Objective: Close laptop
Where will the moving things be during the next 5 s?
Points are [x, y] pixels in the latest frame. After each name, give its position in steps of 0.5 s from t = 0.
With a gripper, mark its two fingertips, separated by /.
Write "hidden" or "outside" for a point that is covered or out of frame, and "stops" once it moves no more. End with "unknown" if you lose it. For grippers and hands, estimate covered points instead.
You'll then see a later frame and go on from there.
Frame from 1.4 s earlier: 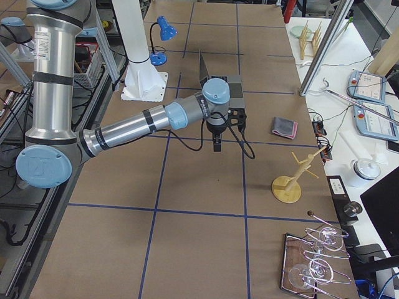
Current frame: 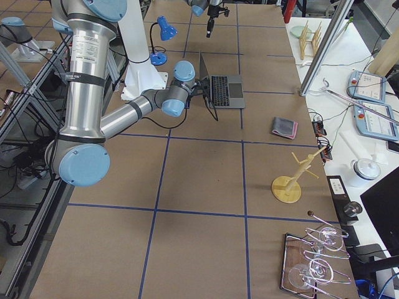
left gripper: [186, 108]/[186, 107] [181, 101]/[181, 100] [180, 94]/[180, 92] [184, 90]/[184, 89] [191, 88]/[191, 87] [196, 90]/[196, 89] [201, 92]/[201, 91] [207, 88]/[207, 87] [218, 90]/[218, 89] [229, 93]/[229, 92] [235, 98]/[235, 97]
right gripper: [208, 37]/[208, 36] [200, 44]/[200, 43] [193, 48]/[194, 46] [192, 50]/[193, 49] [193, 52]/[193, 51] [198, 52]/[198, 51] [203, 53]/[203, 51] [213, 52]/[213, 50] [220, 53]/[220, 52] [228, 54]/[228, 53] [232, 56]/[232, 55]

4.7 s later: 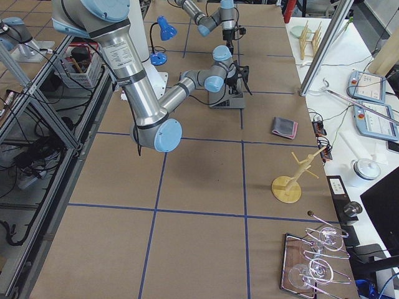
left gripper: [232, 94]/[232, 93] [237, 100]/[237, 99] [241, 107]/[241, 106] [247, 120]/[247, 119] [247, 154]/[247, 153] [246, 191]/[246, 189] [240, 202]/[240, 200] [237, 206]/[237, 204] [235, 209]/[235, 207] stops
right gripper: [231, 55]/[231, 54] [233, 57]/[233, 56] [236, 59]/[236, 57] [241, 57]/[241, 56] outside outside outside outside outside outside outside

